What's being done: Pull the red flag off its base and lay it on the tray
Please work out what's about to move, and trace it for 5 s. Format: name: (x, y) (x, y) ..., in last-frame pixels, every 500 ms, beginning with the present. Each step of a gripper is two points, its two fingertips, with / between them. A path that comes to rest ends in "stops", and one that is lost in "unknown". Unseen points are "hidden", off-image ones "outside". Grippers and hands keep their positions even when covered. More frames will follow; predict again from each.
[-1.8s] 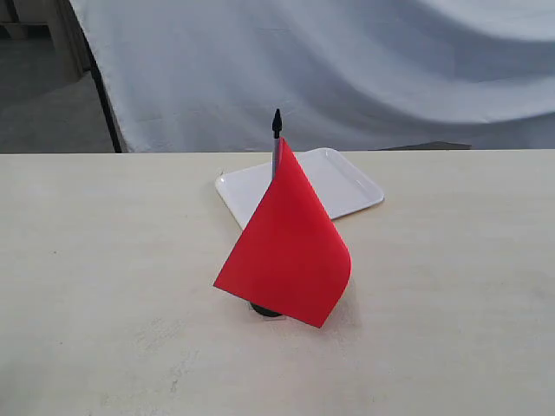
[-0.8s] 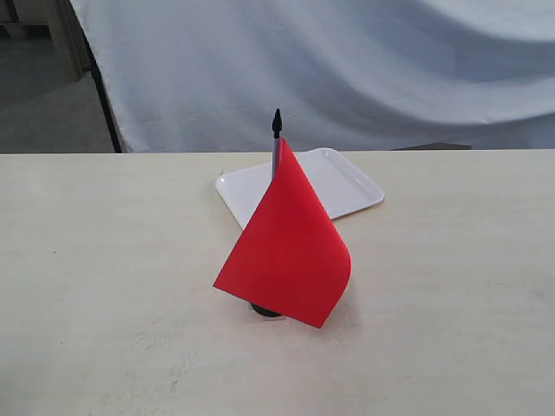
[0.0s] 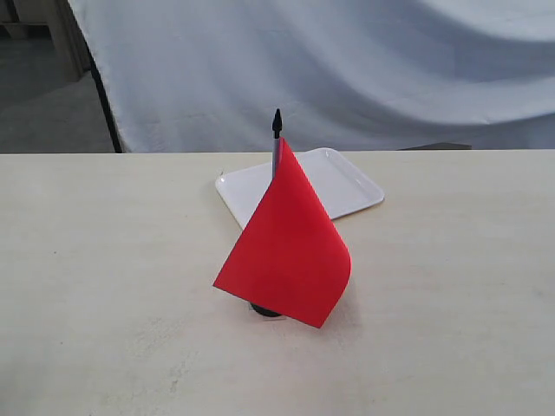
red flag on a pole: (285, 243) (285, 243) (284, 242) (279, 241) (267, 231) (269, 220) (271, 221) (301, 127) (302, 131) (295, 162) (289, 185)
robot's right gripper: outside outside (419, 175)/(419, 175) (282, 258)/(337, 225) (252, 236)/(306, 205) (256, 235)/(286, 219) (259, 234)/(263, 231) (283, 150)/(287, 148) (332, 136)/(334, 133) (308, 168)/(309, 164) (308, 179)/(308, 175)

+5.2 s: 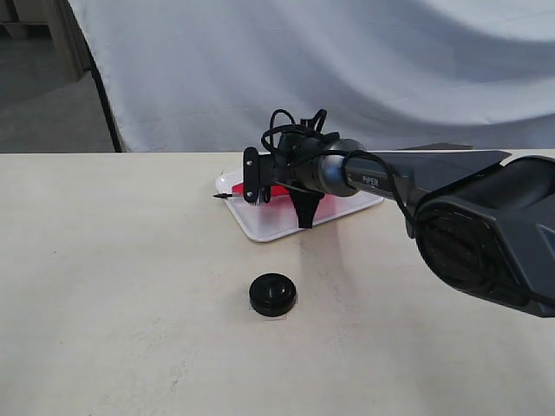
red flag on a pole: (288, 189) (286, 190) (284, 192) (276, 194) (262, 189) (257, 189) stops
robot's right gripper: (308, 186)/(307, 167) (320, 178)/(320, 175) (309, 163)/(310, 159) (302, 192)/(319, 155) (302, 169)/(332, 140) (403, 173)/(403, 173) (534, 166)/(534, 166) outside outside outside outside

